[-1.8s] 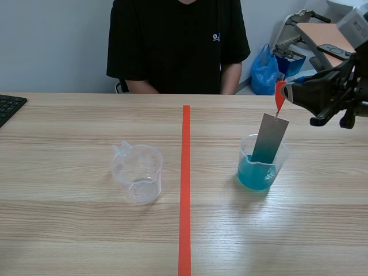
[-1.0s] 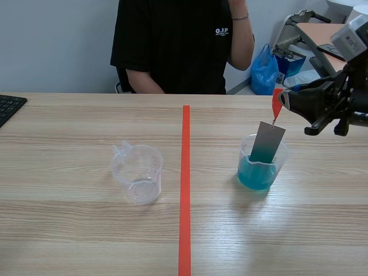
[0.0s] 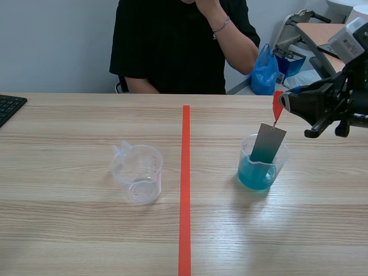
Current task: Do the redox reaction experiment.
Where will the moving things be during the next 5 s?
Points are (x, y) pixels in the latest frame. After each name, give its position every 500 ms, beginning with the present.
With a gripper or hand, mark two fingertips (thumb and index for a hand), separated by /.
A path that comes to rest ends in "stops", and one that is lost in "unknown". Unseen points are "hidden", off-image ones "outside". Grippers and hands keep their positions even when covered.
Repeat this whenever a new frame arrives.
metal plate with red-taped clip: (267, 144) (271, 134) (276, 112) (281, 91) (285, 79) stops
hand on the right: (186, 2)/(182, 0) (193, 49)/(185, 61) outside outside outside outside outside outside outside outside outside
robot's left gripper: outside outside outside outside outside outside (78, 130)/(78, 130) (133, 93)/(133, 93) (192, 97)/(192, 97) (235, 105)/(235, 105) (234, 105)/(234, 105)
robot's right gripper: (282, 98)/(283, 97) (285, 92)/(286, 92) (297, 50)/(297, 49) (309, 14)/(310, 13) outside stops

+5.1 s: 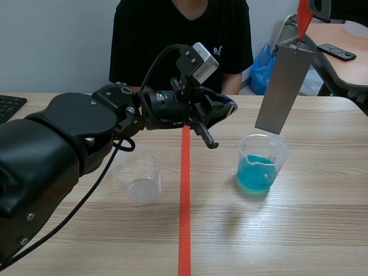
metal plate with red-taped clip: (285, 79) (285, 79) (285, 79) (285, 79) (285, 79) (285, 78) (270, 66) (235, 55) (160, 75) (105, 97) (117, 104)
robot's left gripper: (234, 105)/(234, 105) (234, 105)/(234, 105) (234, 106)/(234, 106) (217, 99)/(217, 99) (84, 96)/(84, 96) outside outside outside stops
robot's right gripper: outside outside outside outside outside outside outside outside outside (87, 8)/(88, 7) (101, 23)/(102, 22)

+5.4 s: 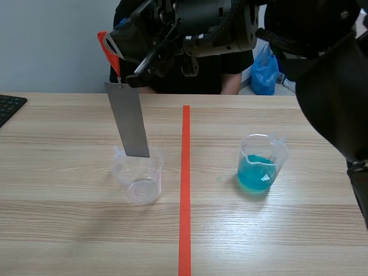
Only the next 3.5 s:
metal plate with red-taped clip: (127, 110) (133, 132) (137, 145) (133, 163) (127, 182) hidden (127, 182) (127, 182)
hand on the left: outside outside outside outside outside outside (47, 102)/(39, 104) (24, 108)/(10, 112)
robot's right gripper: (110, 39)/(111, 38) (118, 73)/(119, 72) (134, 96)/(135, 95) (110, 125)/(130, 99) (66, 161)/(104, 121) (121, 141)/(164, 91) (223, 154)/(263, 107) (269, 164)/(312, 112)

